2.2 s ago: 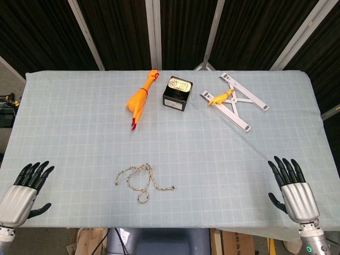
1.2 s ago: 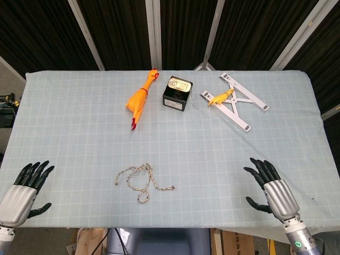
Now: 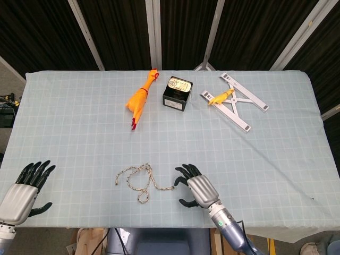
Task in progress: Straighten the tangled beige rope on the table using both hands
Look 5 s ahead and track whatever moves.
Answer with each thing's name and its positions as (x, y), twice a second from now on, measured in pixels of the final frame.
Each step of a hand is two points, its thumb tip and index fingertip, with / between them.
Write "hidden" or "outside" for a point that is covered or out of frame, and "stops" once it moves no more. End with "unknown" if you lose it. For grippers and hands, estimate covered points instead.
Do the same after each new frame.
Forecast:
left hand: (52, 203)/(55, 166) (53, 203)/(56, 165) (53, 202)/(56, 164) (53, 202)/(56, 164) (53, 202)/(57, 164) (54, 202)/(57, 164) (54, 202)/(57, 164) (65, 197)/(69, 164) (87, 186)/(94, 162) (103, 183)/(108, 162) (117, 182)/(120, 157)
right hand: (180, 200)/(175, 185) (172, 193)/(170, 184) (171, 190)/(169, 182) (169, 191)/(168, 184) (168, 191)/(167, 186) (167, 189)/(167, 186) (171, 187)/(170, 185) (177, 183)/(176, 181) (182, 180)/(181, 178) stops

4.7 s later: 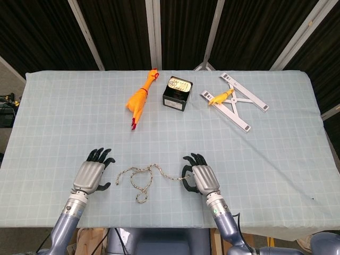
left hand: (110, 183)/(115, 161) (121, 181)/(124, 154) (120, 176)/(123, 149) (112, 168)/(114, 142) (113, 170)/(114, 152) (121, 173)/(123, 160) (118, 169)/(119, 162) (118, 167)/(118, 164) (118, 167)/(118, 165) (116, 167)/(117, 165) (115, 163)/(116, 162)
right hand: (184, 180)/(183, 177) (184, 180)/(184, 177) (185, 180)/(184, 178) (186, 181)/(185, 178) (186, 181)/(185, 178) (186, 181)/(185, 178) (188, 179)/(188, 177) (188, 180)/(187, 177) (188, 180)/(187, 177) (188, 179)/(188, 177) (191, 177)/(191, 175)

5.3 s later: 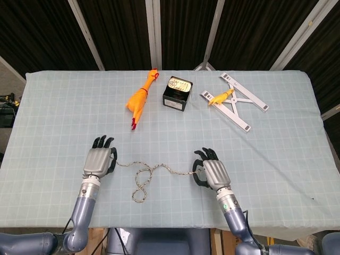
beige braided rope: (150, 177) (155, 170) (160, 158) (161, 151) (164, 152) (167, 156) (170, 161) (172, 164) (163, 168) (155, 169) (154, 169)
left hand: (114, 160)/(116, 159) (100, 152)/(101, 151) (79, 148)/(81, 146) (65, 148)/(66, 147) (60, 152)/(62, 151) (63, 158)/(64, 157) (65, 163)/(67, 162) (68, 167)/(70, 165) (68, 168)/(69, 165) (67, 172)/(66, 154) (66, 181)/(62, 147)
right hand: (194, 174)/(194, 172) (217, 161)/(216, 159) (242, 149)/(242, 147) (259, 146)/(259, 144) (269, 149)/(269, 147) (272, 154)/(272, 152) (273, 158)/(273, 156) (273, 162)/(273, 160) (272, 166)/(272, 162) (272, 167)/(274, 148) (271, 168)/(273, 141)

